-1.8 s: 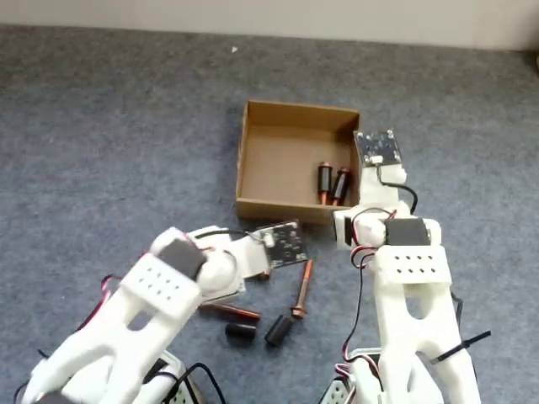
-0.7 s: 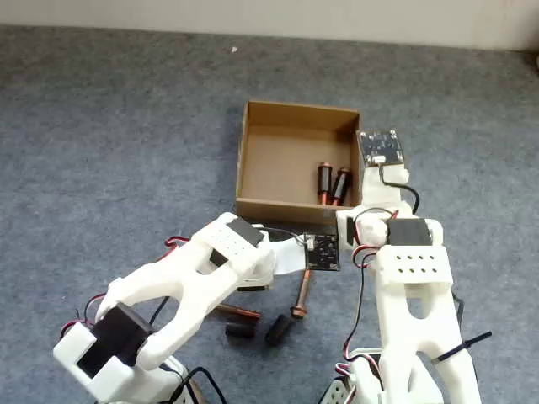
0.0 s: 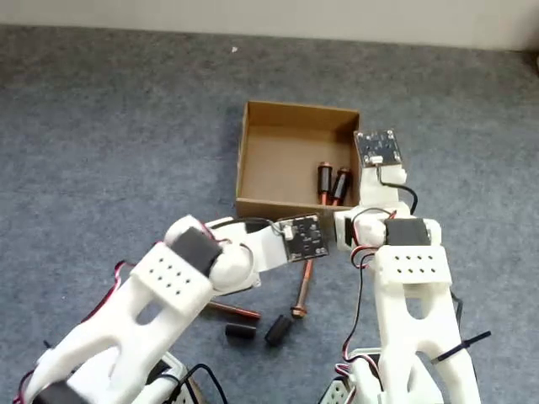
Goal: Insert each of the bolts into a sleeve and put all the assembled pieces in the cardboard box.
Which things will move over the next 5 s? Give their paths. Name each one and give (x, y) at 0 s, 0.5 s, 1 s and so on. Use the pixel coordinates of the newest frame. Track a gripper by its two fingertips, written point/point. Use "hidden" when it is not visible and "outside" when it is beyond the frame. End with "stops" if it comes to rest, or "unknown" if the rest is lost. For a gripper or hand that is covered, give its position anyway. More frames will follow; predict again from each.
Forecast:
copper bolt: hidden hidden (211, 226) (213, 219) (210, 207) (222, 193) (234, 195) (243, 200) (248, 210) (250, 216) (256, 221)
black sleeve: hidden (346, 208) (316, 212) (296, 220) (258, 219) (250, 221) (251, 222) (253, 222) (252, 224) (251, 221) (256, 221)
left gripper: (236, 257)/(238, 268) (207, 237)/(216, 244) (200, 218)/(215, 221) (202, 206)/(220, 209) (193, 194)/(212, 190) (201, 183)/(222, 179) (214, 185)/(236, 183) (228, 190)/(249, 191) (233, 198)/(253, 199) (235, 197)/(263, 208) (219, 207)/(248, 220)
right gripper: (359, 227)/(376, 226) (339, 213)/(357, 208) (306, 215)/(326, 211) (285, 221)/(306, 215) (247, 221)/(269, 210) (239, 222)/(260, 209) (239, 223)/(260, 209) (241, 223)/(261, 209) (240, 225)/(259, 211) (243, 222)/(264, 208) (246, 223)/(267, 207)

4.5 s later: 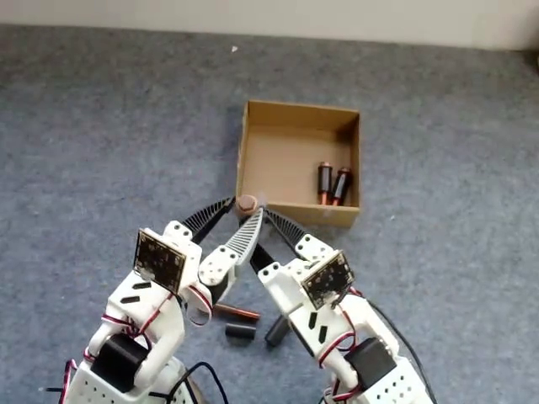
copper bolt: (250, 216) (256, 221) (259, 222) (272, 215) (284, 210) (297, 195) (293, 172) (292, 169) (294, 178) stops
black sleeve: (251, 221) (256, 221) (258, 223) (272, 216) (284, 211) (297, 196) (293, 174) (293, 171) (296, 181) (298, 185) (298, 185)
left gripper: (235, 197)/(263, 208) (219, 207)/(248, 220) (191, 228)/(222, 238) (143, 227)/(168, 227) (149, 242)/(160, 245) (152, 243)/(163, 246) (152, 243)/(163, 246) (152, 243)/(163, 246) (147, 243)/(158, 245) (125, 240)/(137, 242) (125, 240)/(137, 242)
right gripper: (243, 222)/(264, 208) (246, 223)/(267, 207) (246, 224)/(269, 210) (260, 216)/(283, 202) (273, 209)/(295, 198) (285, 194)/(307, 186) (282, 173)/(303, 167) (283, 171)/(304, 165) (281, 194)/(304, 185) (262, 265)/(281, 250) (237, 328)/(250, 306)

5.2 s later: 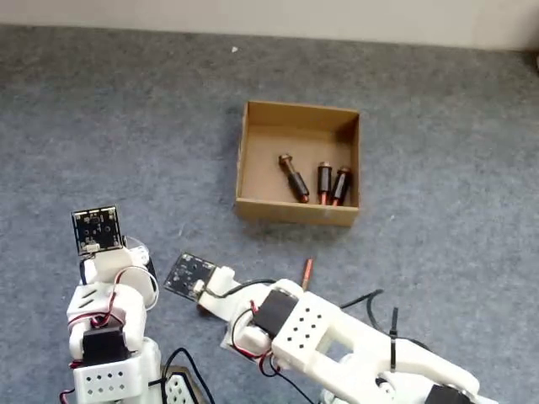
black sleeve: hidden hidden hidden hidden (375, 177) (382, 176) (393, 174) (405, 172) (409, 172) stops
left gripper: (125, 240)/(137, 242) (125, 240)/(137, 242) (125, 240)/(137, 242) (149, 241)/(164, 247) (173, 242)/(191, 253) (203, 249)/(225, 263) (236, 259)/(262, 277) (269, 269)/(299, 291) (285, 279)/(314, 299) (285, 276)/(310, 295) (288, 279)/(311, 295)
right gripper: (236, 337)/(248, 314) (237, 340)/(244, 322) (236, 334)/(243, 317) (289, 273)/(302, 264) (342, 211)/(360, 210) (369, 185)/(390, 188) (380, 181)/(401, 186) (390, 178)/(412, 185) (394, 177)/(416, 184) stops

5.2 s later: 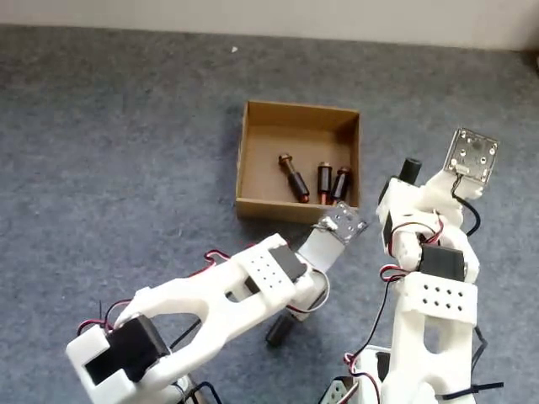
copper bolt: hidden hidden hidden hidden (199, 220) (204, 220) (210, 221) (216, 221) (216, 221) (216, 221) hidden
left gripper: (291, 282)/(312, 297) (298, 288)/(308, 293) (264, 267)/(274, 267) (231, 247)/(240, 241) (197, 226)/(205, 215) (199, 221)/(207, 222) (200, 216)/(208, 229) (202, 210)/(209, 236) (209, 210)/(213, 235) (217, 209)/(218, 235) (226, 211)/(226, 225)

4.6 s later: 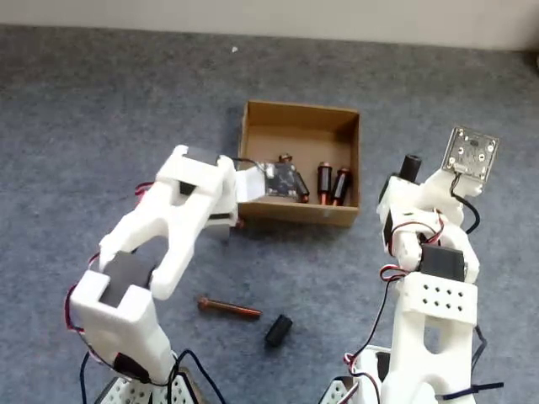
black sleeve: (409, 169) (411, 162) (410, 166) (410, 166) (371, 175) (305, 197) (289, 207) (288, 209) (297, 206) (305, 196) (312, 189)
copper bolt: (216, 221) hidden hidden hidden hidden (232, 162) (271, 168) (281, 174) (288, 178) hidden (284, 185)
left gripper: (218, 209)/(219, 235) (227, 212)/(227, 223) (221, 224)/(221, 235) (225, 222)/(230, 233) (231, 187)/(243, 195) (219, 153)/(240, 157) (257, 156)/(279, 162) (268, 162)/(289, 168) (274, 172)/(296, 177) (281, 178)/(301, 186) (230, 156)/(247, 162)
right gripper: (395, 173)/(417, 182) (396, 167)/(419, 175) (395, 171)/(418, 178) (395, 171)/(418, 178) (358, 182)/(380, 185) (293, 206)/(316, 199) (278, 215)/(299, 203) (276, 218)/(296, 204) (285, 214)/(305, 200) (296, 208)/(318, 195) (305, 201)/(328, 192)

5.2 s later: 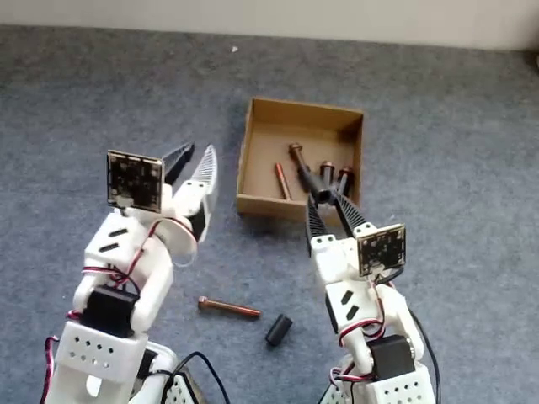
black sleeve: (317, 188) (342, 182) (371, 177) (383, 175) stops
copper bolt: (284, 185) (284, 185) (284, 185) (284, 185) (284, 185) (282, 183) (279, 173) hidden (192, 250) (191, 272) (190, 287)
left gripper: (194, 142)/(211, 145) (219, 147)/(241, 152) (248, 154)/(273, 157) (266, 169)/(290, 174) (271, 177)/(290, 182) (275, 177)/(287, 182) (276, 167)/(286, 171) (266, 161)/(276, 168) (224, 210)/(229, 222) (185, 247)/(186, 266) (168, 253)/(177, 273)
right gripper: (310, 197)/(334, 190) (333, 191)/(357, 186) (360, 184)/(384, 181) (373, 181)/(397, 180) stops

